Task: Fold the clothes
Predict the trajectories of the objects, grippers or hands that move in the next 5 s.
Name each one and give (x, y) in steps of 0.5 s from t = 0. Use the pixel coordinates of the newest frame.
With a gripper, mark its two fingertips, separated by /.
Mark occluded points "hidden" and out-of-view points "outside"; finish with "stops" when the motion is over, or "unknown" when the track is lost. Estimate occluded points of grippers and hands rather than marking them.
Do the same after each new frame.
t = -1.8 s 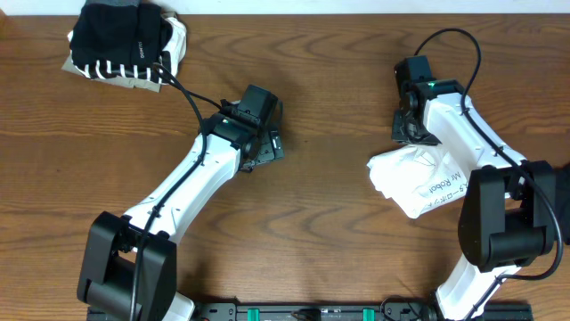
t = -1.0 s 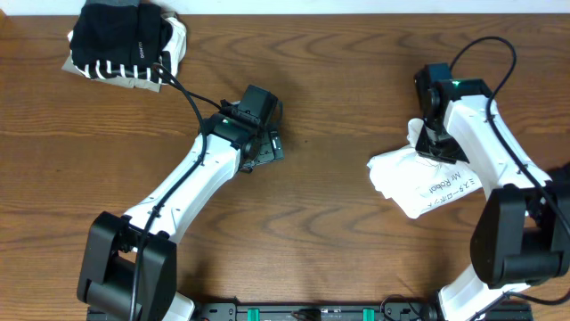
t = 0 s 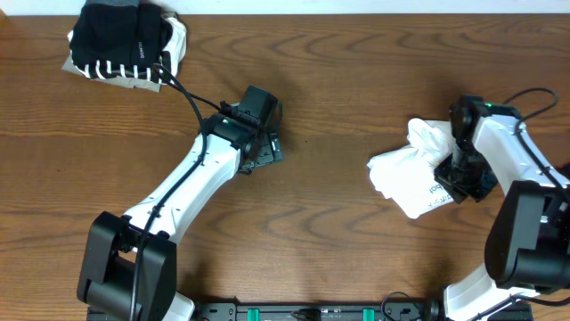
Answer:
white printed T-shirt: (424, 169) (418, 161) (405, 145) (359, 114) (339, 104) (339, 104) (339, 104) (343, 104) (349, 107) (355, 111) (358, 113)
robot's left gripper: (228, 160)/(269, 151) (228, 160)/(269, 151) (228, 160)/(269, 151) (228, 160)/(269, 150) (253, 121)/(270, 119) (266, 89)/(269, 88) (276, 83)/(278, 83) (291, 95)/(293, 95) (304, 108)/(304, 108) (315, 136)/(316, 136) (341, 151)/(341, 151)
robot's right gripper: (460, 202)/(460, 202) (454, 213)/(456, 214) (438, 169)/(446, 175) (374, 128)/(390, 131) (366, 133)/(369, 134) (355, 154)/(356, 155) (346, 176)/(346, 176) (346, 181)/(346, 181) (347, 185)/(347, 185) (361, 179)/(361, 179) (380, 160)/(382, 161)

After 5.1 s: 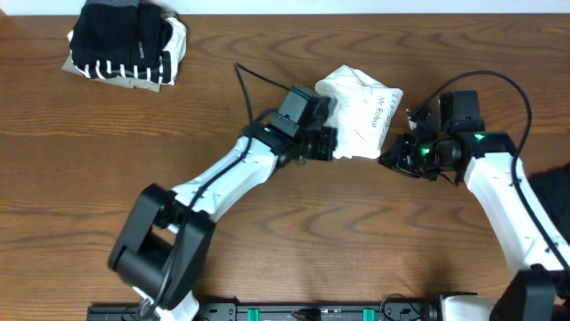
white printed T-shirt: (358, 113) (358, 113) (358, 113) (362, 119) (365, 123) (366, 126) stops
robot's left gripper: (334, 140)/(335, 140) (298, 119)/(299, 119) (315, 127)/(315, 127) (334, 144)/(335, 144) (357, 165)/(358, 165) (313, 149)/(329, 149) (230, 144)/(268, 130) (216, 121)/(261, 117) (213, 127)/(258, 123) (210, 140)/(256, 136) (209, 144)/(255, 139)
robot's right gripper: (381, 160)/(383, 160) (382, 162)/(384, 163) (382, 166)/(384, 167) (383, 172)/(384, 172) (384, 167)/(386, 168) (376, 141)/(395, 148) (359, 126)/(375, 133) (349, 118)/(368, 127) (352, 117)/(372, 126) (343, 122)/(356, 128) (347, 118)/(349, 119)

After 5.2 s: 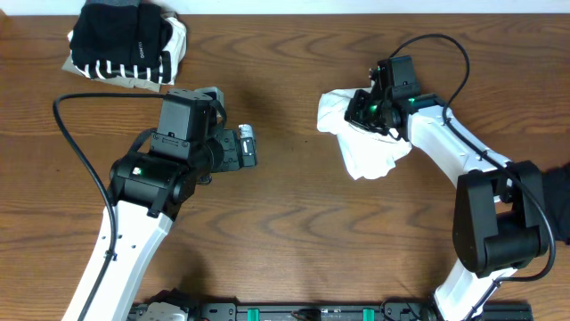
white printed T-shirt: (367, 130) (370, 128) (378, 127) (389, 127) (397, 126) (399, 126) (400, 125) (401, 125) (401, 125) (403, 127) (408, 136)
robot's right gripper: (346, 114)/(346, 114) (357, 95)/(357, 95) (370, 94)/(370, 94) (412, 101)/(416, 103) (414, 89)/(441, 93) (363, 91)/(389, 77) (364, 99)/(386, 83) (367, 104)/(386, 90) (387, 103)/(397, 98) (393, 96)/(394, 95) (419, 90)/(420, 90)

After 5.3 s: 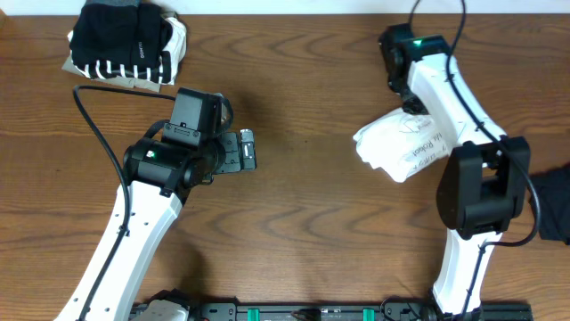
white printed T-shirt: (411, 141) (420, 150) (427, 155) (427, 155) (419, 157) (413, 160) stops
robot's left gripper: (206, 152)/(252, 148) (206, 152)/(252, 148) (206, 152)/(252, 148) (206, 152)/(252, 148) (206, 152)/(252, 148) (207, 152)/(252, 147) (249, 159)/(292, 160) (325, 187)/(366, 189) (361, 210)/(373, 209) (375, 199)/(375, 199) (378, 198)/(379, 198)
robot's right gripper: (448, 107)/(449, 107) (465, 140)/(468, 140) (433, 155)/(463, 156) (465, 138)/(467, 139) (434, 167)/(434, 167) (419, 158)/(419, 158) (396, 109)/(409, 116) (471, 100)/(479, 104) (474, 103)/(484, 108) (456, 121)/(457, 121) (456, 125)/(456, 125)

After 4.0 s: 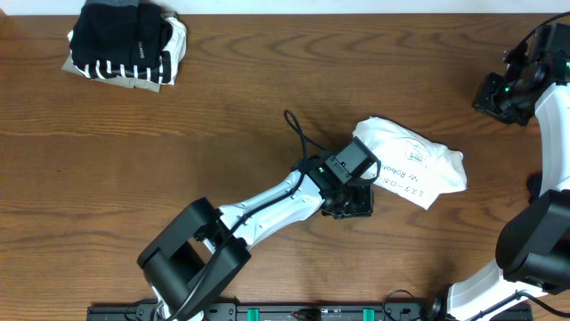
white printed T-shirt: (410, 162) (410, 162) (410, 162) (409, 162) (408, 160) (407, 159) (395, 156) (375, 152) stops
robot's left gripper: (361, 210)/(373, 209) (375, 199)/(375, 199) (378, 198)/(379, 198) (381, 187)/(382, 187) (381, 190)/(382, 189) (365, 169)/(366, 169) (325, 136)/(325, 135) (290, 131)/(291, 130) (287, 128)/(292, 126) (310, 133)/(341, 135) (324, 133)/(353, 140)
robot's right gripper: (474, 103)/(484, 108) (456, 121)/(457, 121) (456, 125)/(456, 125) (453, 131)/(453, 131) (450, 132)/(450, 132) (446, 150)/(446, 150) (415, 181)/(415, 181) (362, 174)/(362, 174) (369, 150)/(383, 157) (410, 147)/(449, 169) (409, 155)/(449, 175)

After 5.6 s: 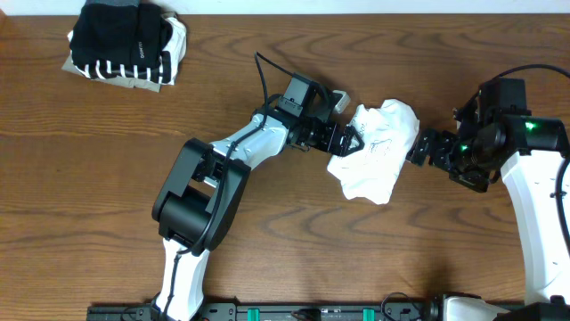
white printed T-shirt: (375, 151) (384, 152) (393, 152) (387, 148) (372, 134) (319, 84) (270, 33) (209, 12) (155, 15) (138, 22) (130, 29)
robot's left gripper: (338, 137)/(364, 146) (354, 149)/(380, 163) (364, 144)/(389, 159) (373, 151)/(375, 151) (350, 132)/(351, 132) (305, 74)/(307, 74) (248, 23)/(250, 23) outside (122, 8)/(124, 6) (109, 14)/(111, 12) (93, 48)/(121, 20)
robot's right gripper: (408, 156)/(450, 175) (408, 156)/(450, 174) (408, 157)/(449, 175) (408, 157)/(449, 175) (408, 158)/(449, 175) (407, 158)/(449, 176) (407, 159)/(449, 176) (408, 159)/(449, 176) (408, 165)/(450, 182) (408, 168)/(450, 185) (408, 170)/(450, 188)

